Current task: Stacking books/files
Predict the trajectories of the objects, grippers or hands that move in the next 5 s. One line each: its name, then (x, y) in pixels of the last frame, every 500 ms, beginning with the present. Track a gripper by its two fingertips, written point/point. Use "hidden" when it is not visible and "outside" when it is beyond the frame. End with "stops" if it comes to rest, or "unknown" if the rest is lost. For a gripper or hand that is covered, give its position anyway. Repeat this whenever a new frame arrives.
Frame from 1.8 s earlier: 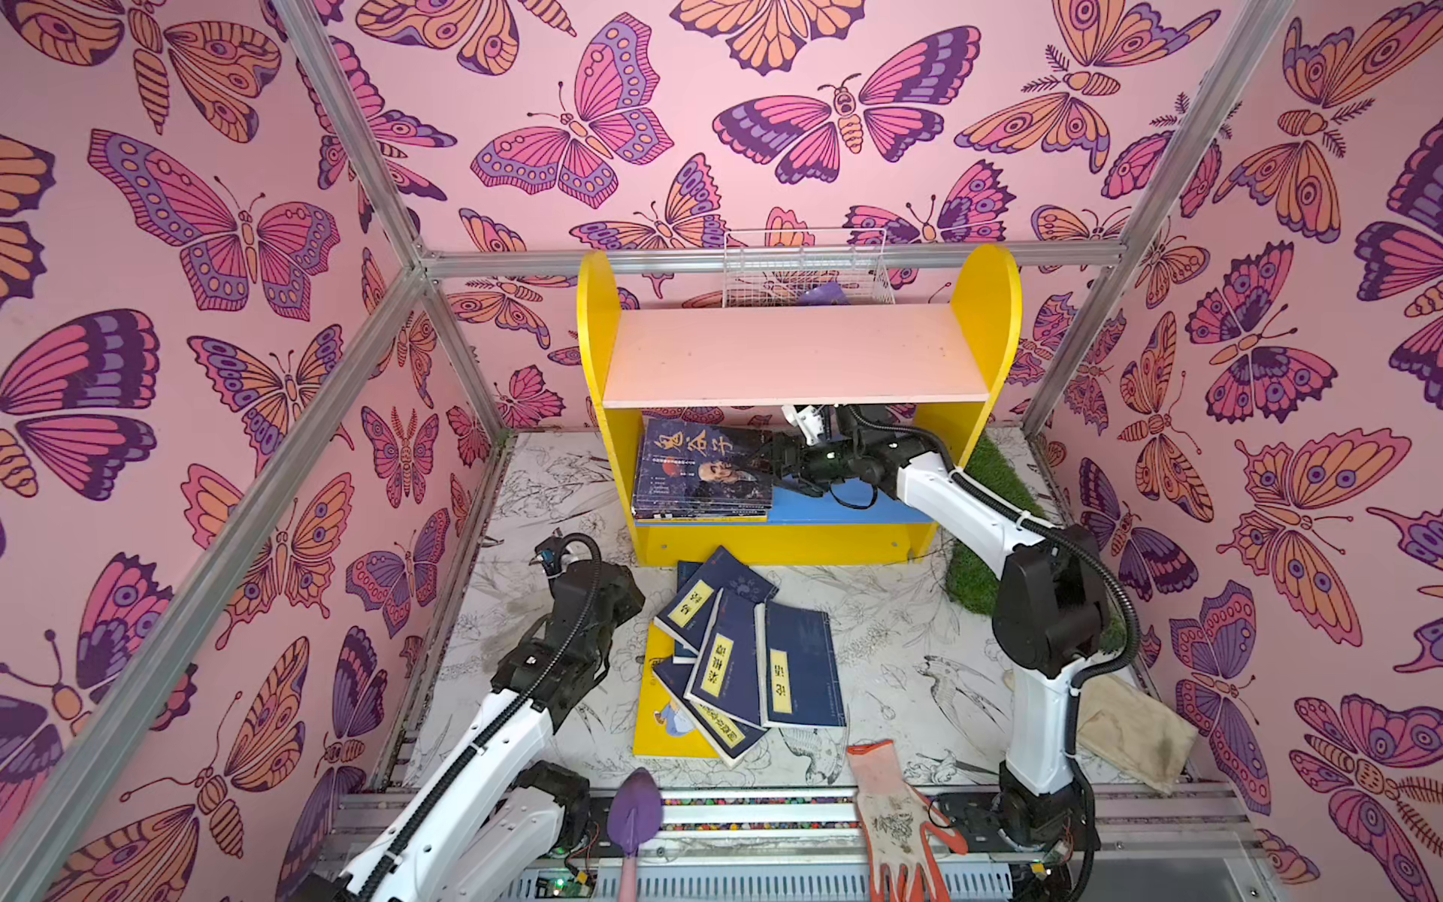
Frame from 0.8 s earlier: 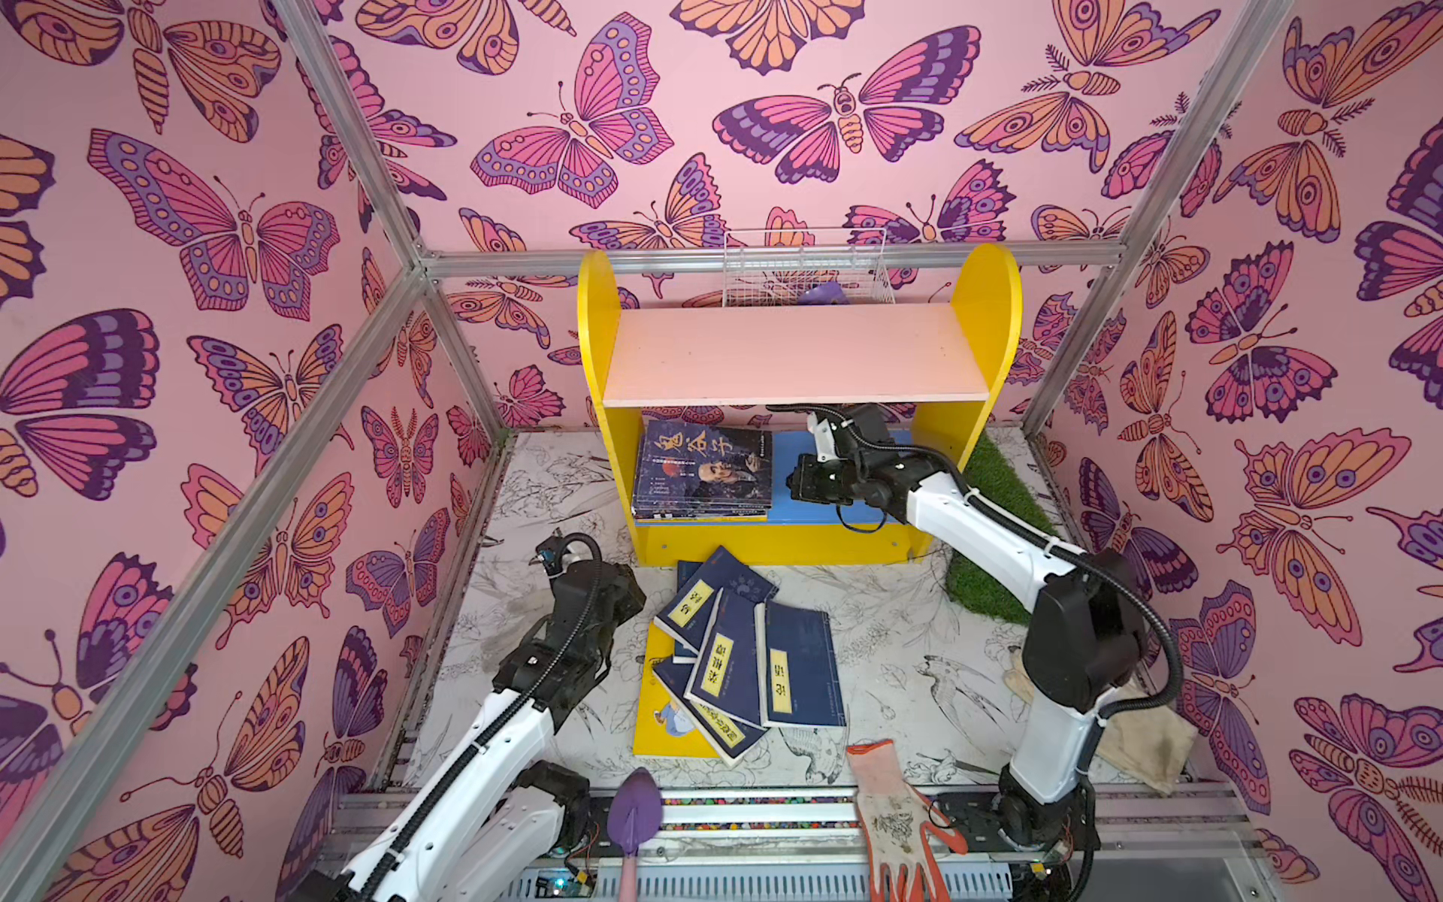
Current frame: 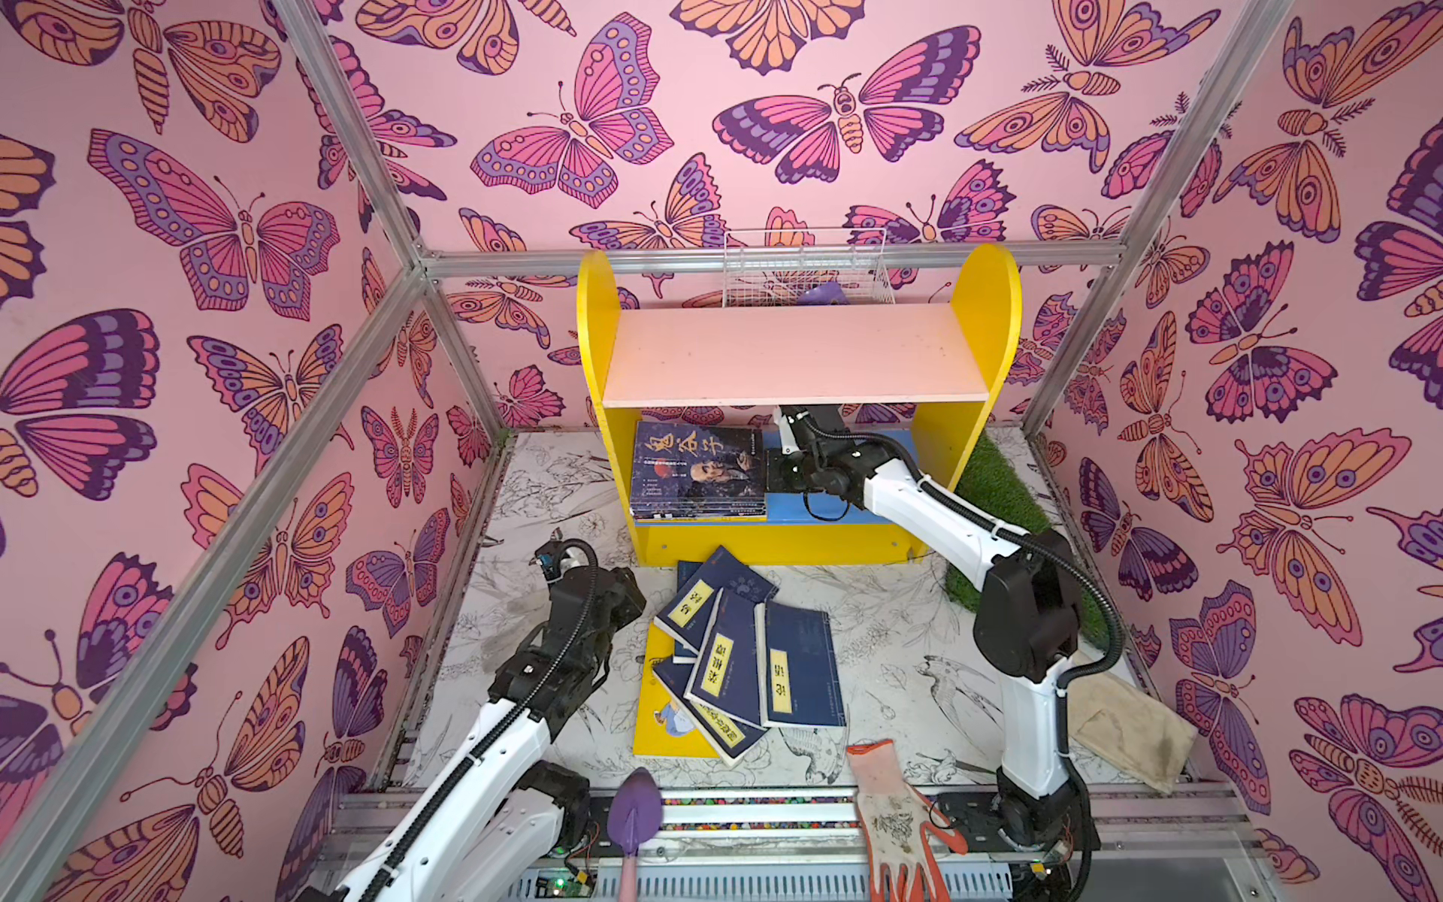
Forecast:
yellow book: (676, 692) (676, 692) (676, 692) (677, 691) (683, 689) (690, 687) (685, 684) (656, 676) (634, 672) stops
navy book with yellow label: (800, 665) (800, 665) (814, 666) (859, 673) (897, 677) (900, 674) (915, 669) (934, 665) stops
navy book with yellow label: (730, 656) (730, 656) (743, 653) (787, 648) (826, 644) (831, 639) (853, 630) (883, 620) stops
navy book with yellow label: (717, 600) (717, 600) (727, 596) (741, 590) (748, 589) (750, 589) (761, 590) (774, 588) stops
navy book with yellow label: (715, 701) (715, 701) (717, 701) (722, 699) (731, 696) (739, 695) (756, 690) (775, 681) stops
navy book with yellow label: (713, 613) (713, 613) (713, 613) (716, 614) (720, 616) (723, 616) (738, 617) (762, 621) stops
robot's left gripper: (601, 590)/(629, 571) (595, 629)/(626, 607) (575, 690)/(609, 657) (613, 702)/(648, 676) (635, 708)/(663, 689) (646, 705)/(654, 700) (644, 697)/(645, 696) (625, 673)/(626, 673) (635, 662)/(636, 661) (620, 676)/(644, 661) (604, 682)/(624, 672)
robot's right gripper: (762, 472)/(762, 472) (723, 536)/(742, 523) (677, 686)/(690, 640) (756, 662)/(778, 624) (748, 684)/(768, 642) (691, 723)/(699, 672) (773, 686)/(796, 645) (757, 673)/(783, 633) (727, 643)/(755, 606) (738, 648)/(767, 611) (742, 643)/(772, 606)

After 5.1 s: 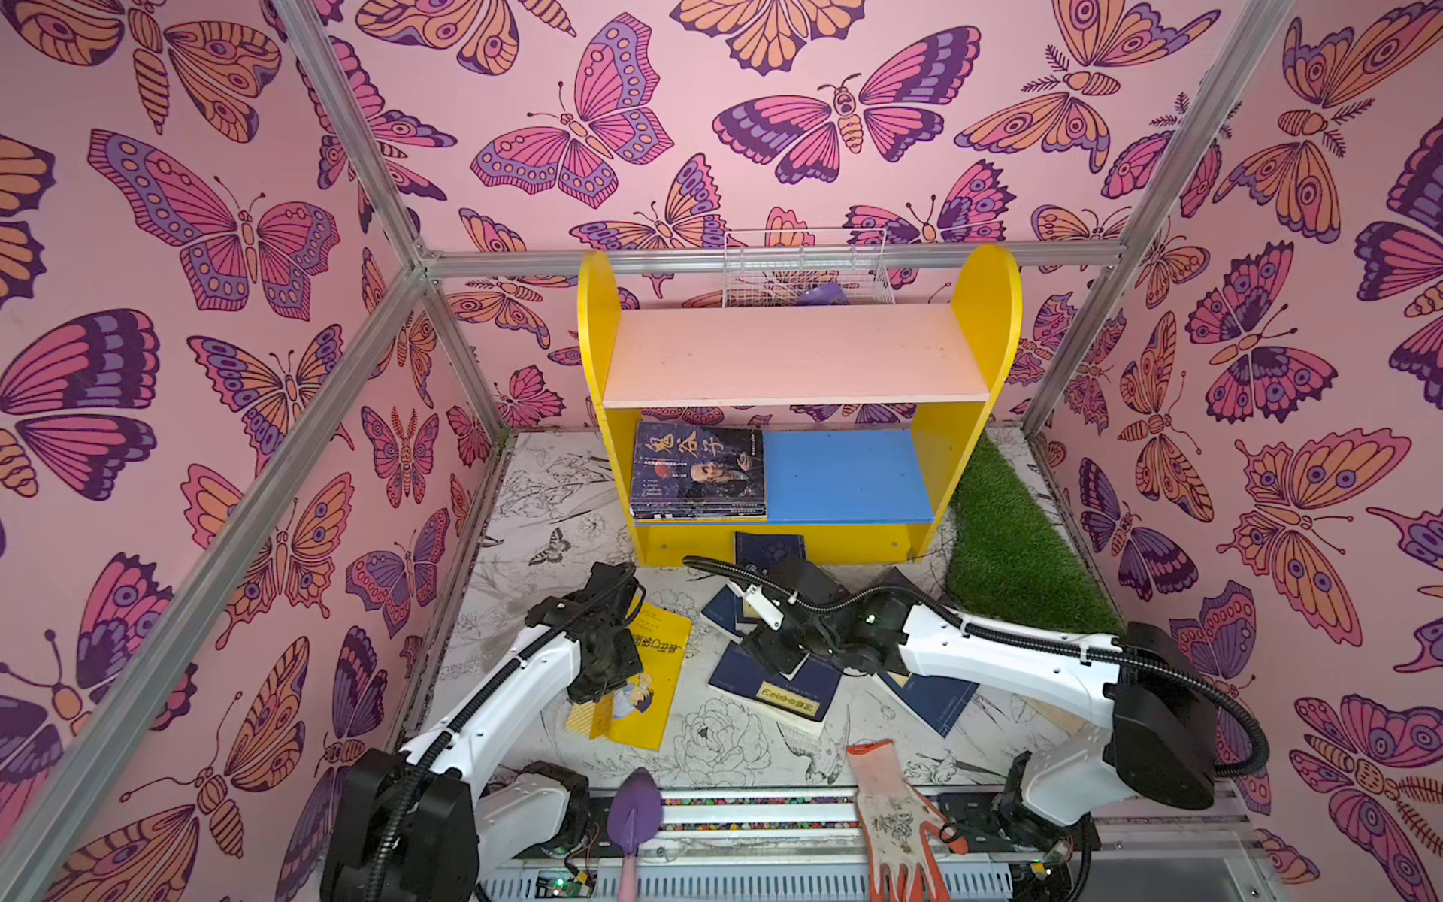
yellow book: (629, 674) (651, 652) (662, 634) (659, 635) (648, 662) (636, 684) (631, 691) (629, 695) (630, 697) (642, 680) (649, 669)
robot's left gripper: (612, 679)/(614, 678) (642, 631)/(643, 631) (653, 616)/(654, 616) (654, 634)/(655, 633) (646, 655)/(646, 655) (631, 681)/(632, 680) (615, 702)/(616, 701) (558, 734)/(611, 687) (572, 741)/(616, 694) (602, 705)/(634, 674) (610, 693)/(641, 666)
robot's right gripper: (744, 645)/(774, 609) (742, 631)/(773, 601) (721, 624)/(738, 611) (708, 647)/(724, 635) (697, 665)/(711, 652) (674, 662)/(691, 649) (670, 684)/(689, 670) (678, 697)/(696, 678) (678, 689)/(696, 671) (668, 681)/(687, 667) (664, 661)/(687, 653)

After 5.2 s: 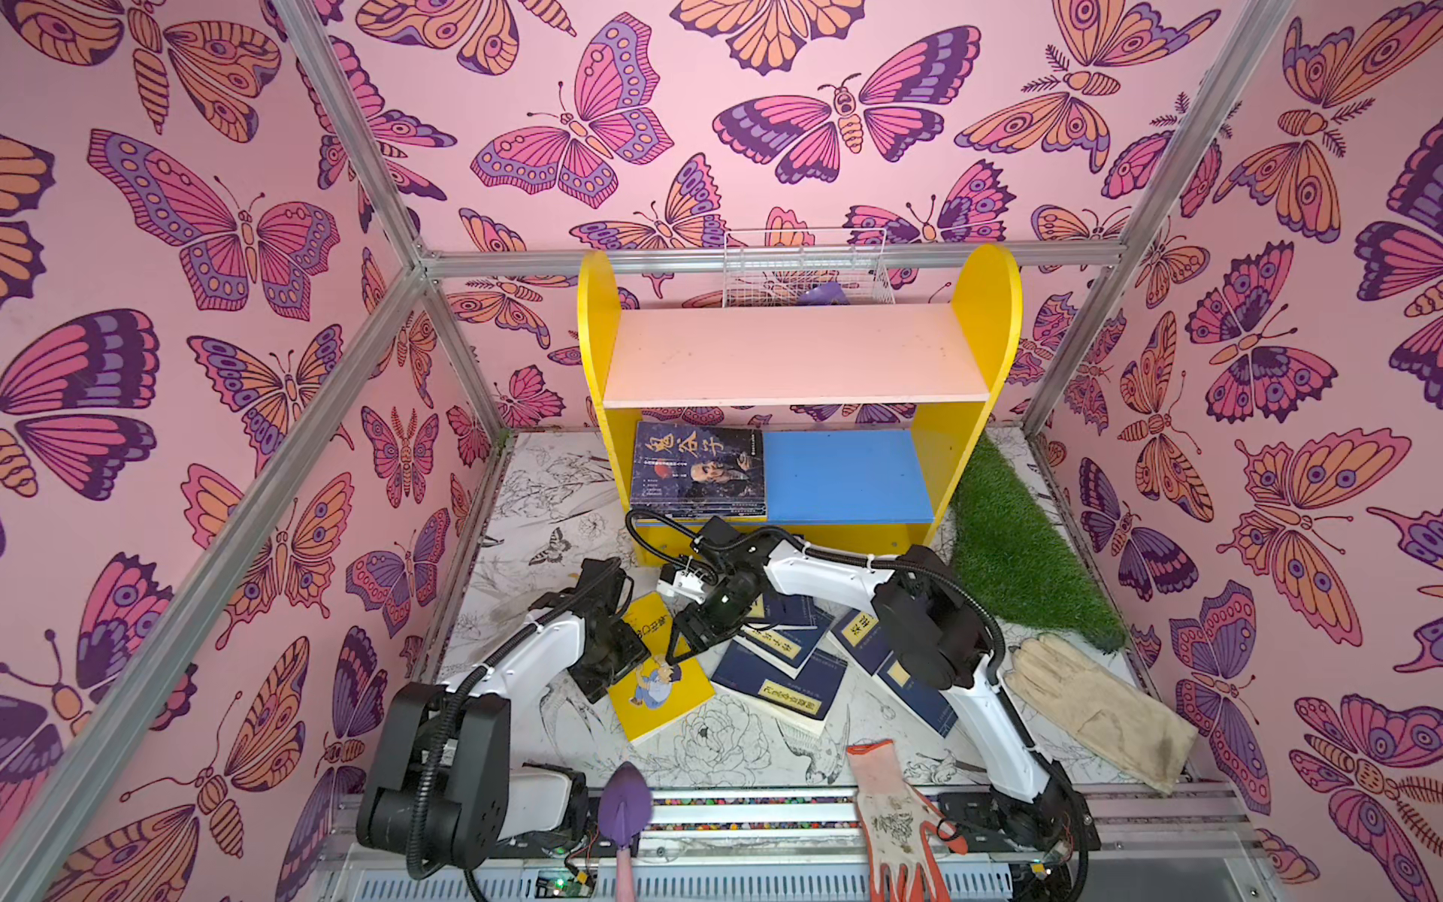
yellow book: (649, 667) (645, 661) (638, 656) (645, 636) (673, 624) (701, 611) (756, 498) (715, 443) (700, 446) stops
robot's left gripper: (611, 691)/(642, 665) (613, 688)/(642, 664) (614, 688)/(640, 665) (626, 667)/(640, 654) (632, 660)/(644, 644) (606, 633)/(630, 598) (604, 642)/(630, 606) (605, 640)/(631, 604) (610, 646)/(637, 611) (612, 640)/(639, 605) (621, 628)/(646, 594)
robot's right gripper: (665, 663)/(687, 652) (655, 658)/(674, 641) (644, 651)/(657, 641) (643, 642)/(655, 631) (664, 626)/(667, 624) (727, 617)/(730, 611) (799, 510)/(802, 503) (726, 447)/(727, 442) (699, 472)/(705, 432) (701, 469)/(724, 418) (760, 497)/(795, 491)

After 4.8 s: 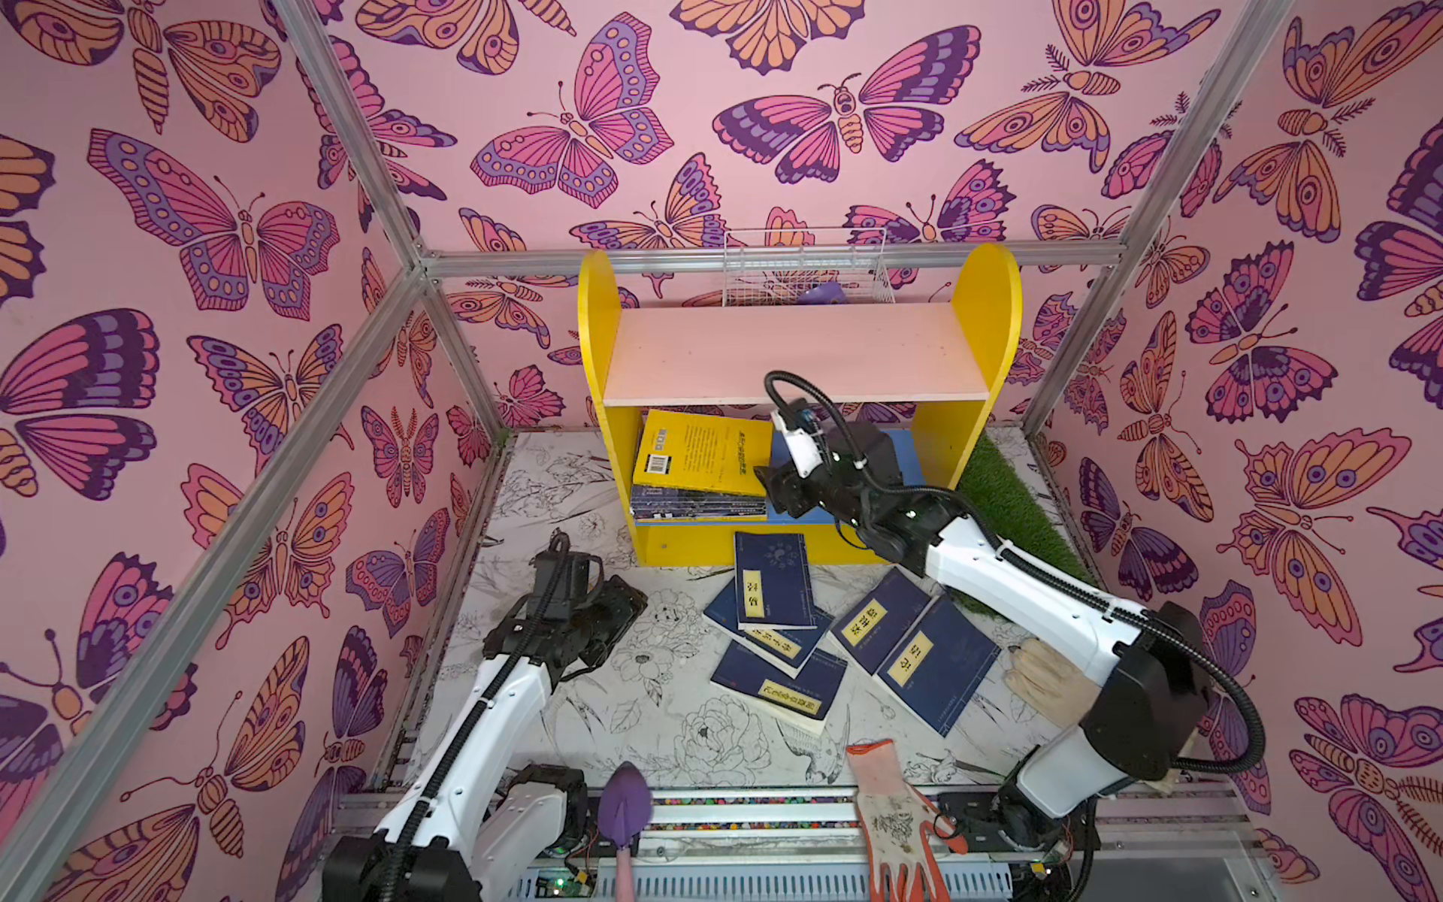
robot's left gripper: (617, 631)/(644, 597) (624, 625)/(649, 591) (624, 628)/(649, 594) (625, 629)/(649, 595) (626, 633)/(651, 599) (626, 630)/(652, 593) (627, 630)/(653, 594) (646, 579)/(670, 551) (656, 559)/(677, 534) stops
robot's right gripper: (754, 469)/(791, 446) (762, 457)/(786, 468) (751, 418)/(771, 433) (747, 427)/(770, 441) (752, 429)/(760, 433) (755, 431)/(758, 433) (759, 443)/(762, 444) (756, 438)/(758, 439) (751, 434)/(754, 436) (740, 442)/(760, 445) (754, 463)/(780, 460)

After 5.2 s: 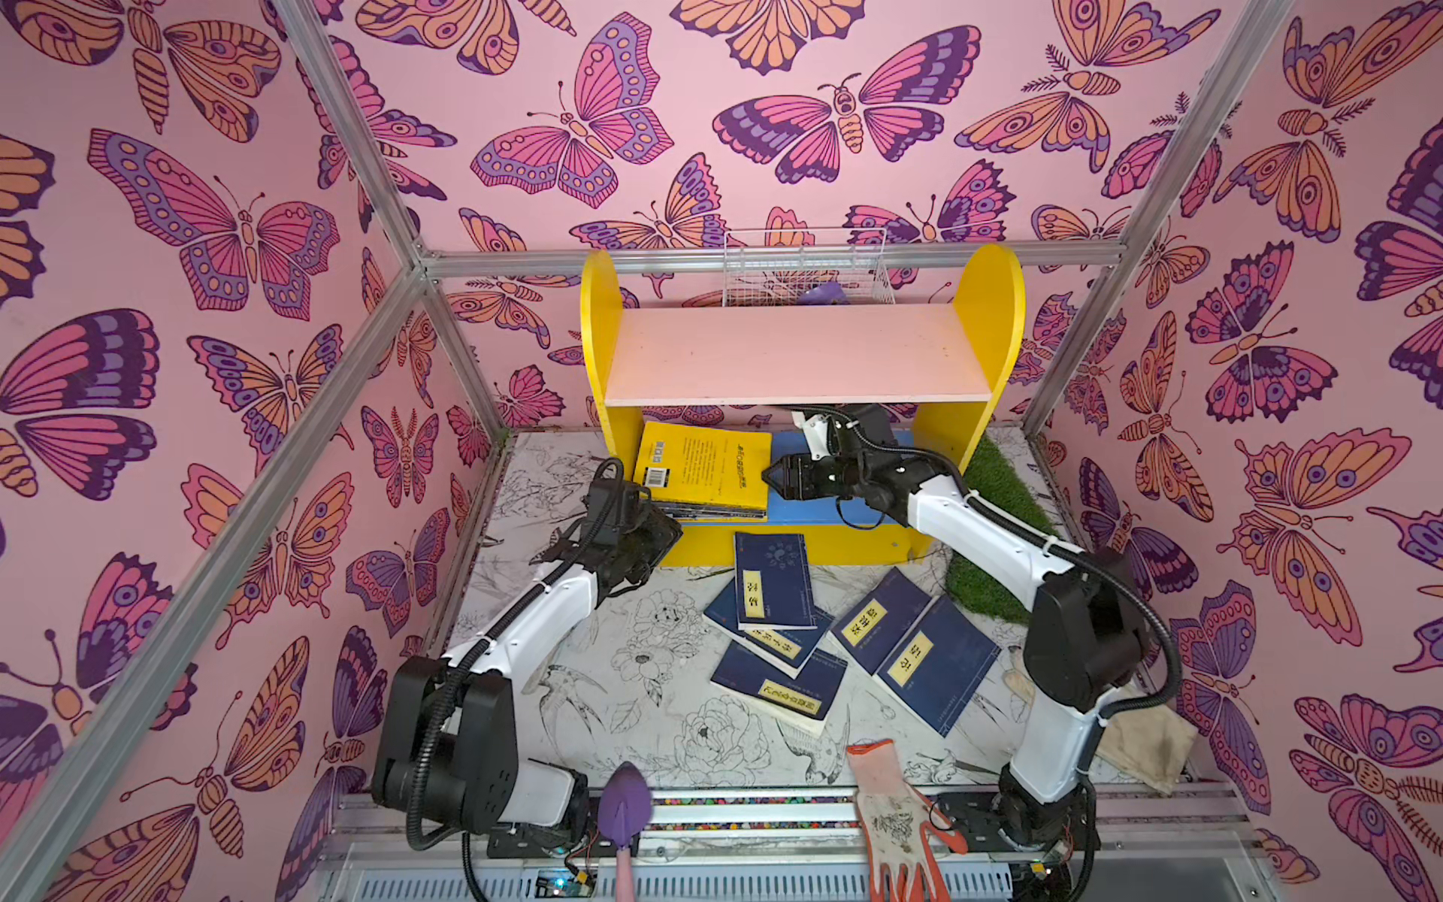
robot's left gripper: (661, 549)/(681, 524) (691, 546)/(712, 524) (704, 526)/(728, 508) (631, 548)/(653, 525) (578, 580)/(597, 551) (610, 586)/(629, 559) (650, 548)/(665, 528) (655, 535)/(671, 515) (655, 531)/(671, 513) (646, 531)/(662, 512) (622, 582)/(646, 564)
robot's right gripper: (763, 474)/(789, 471) (787, 458)/(815, 457) (791, 478)/(818, 475) (811, 469)/(839, 469) (790, 453)/(817, 454) (764, 447)/(791, 447) (764, 449)/(790, 450) (764, 449)/(790, 450) (767, 456)/(793, 456) (806, 449)/(837, 448) (897, 520)/(940, 528)

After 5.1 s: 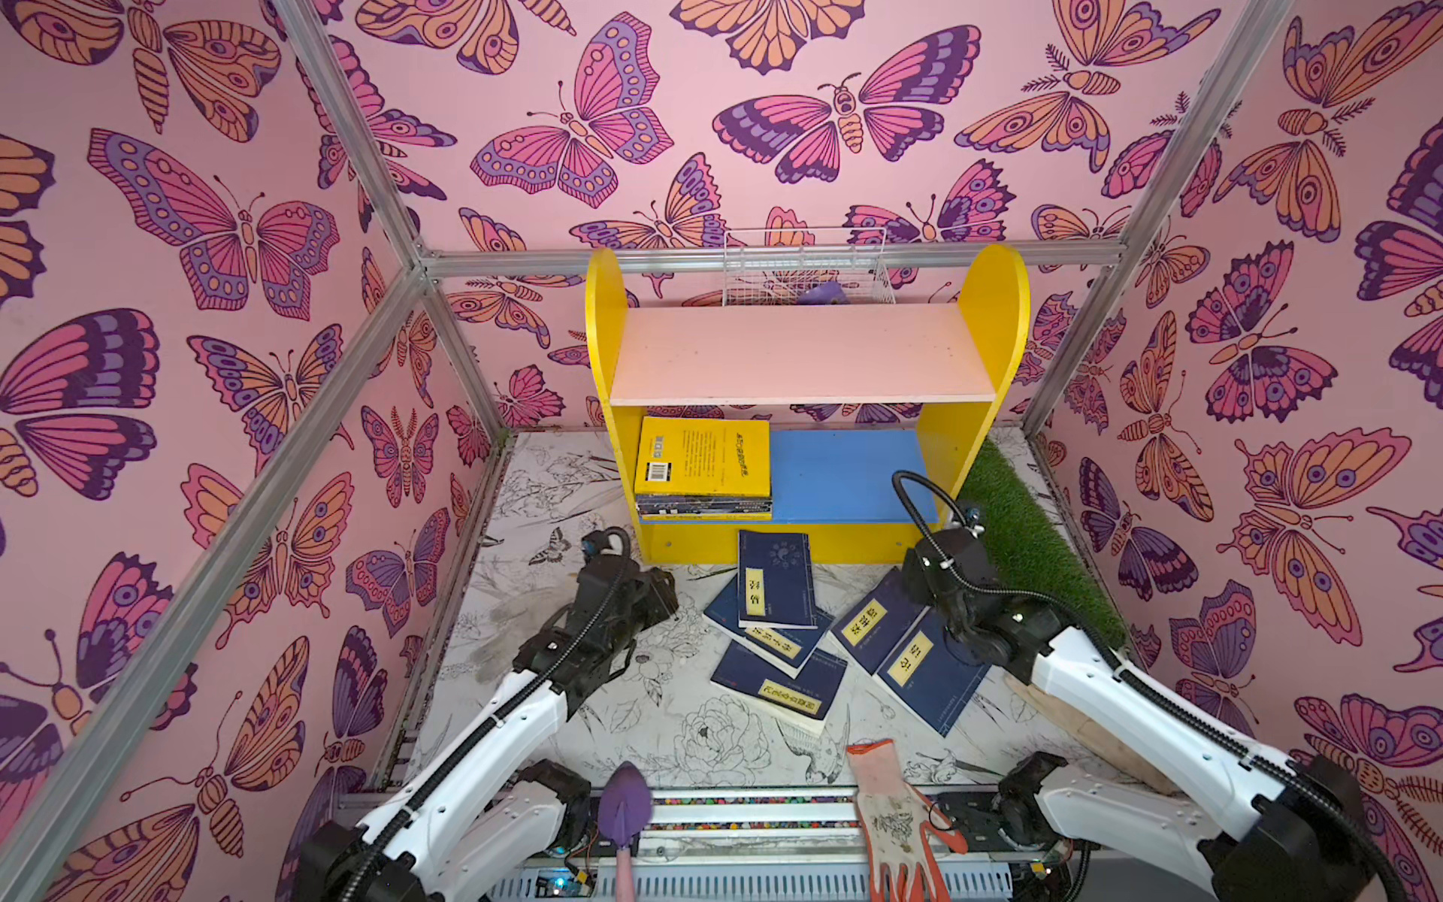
navy book with yellow label: (936, 665) (936, 665) (934, 665) (914, 651) (889, 634) (881, 609) (873, 578) (839, 501) (875, 331) (876, 340) (877, 349)
robot's left gripper: (640, 591)/(670, 577) (737, 594)/(782, 609) (847, 613)/(883, 650) (850, 627)/(880, 661) (847, 626)/(857, 636) (839, 622)/(858, 641) (765, 562)/(816, 587) (658, 550)/(718, 545) stops
robot's right gripper: (910, 555)/(957, 565) (983, 646)/(1034, 682) (954, 663)/(998, 697) (886, 644)/(922, 660) (888, 633)/(911, 643) (885, 638)/(889, 640) (891, 569)/(895, 569) (840, 526)/(843, 525) (867, 323)/(870, 326) (906, 312)/(907, 318) (899, 306)/(893, 365)

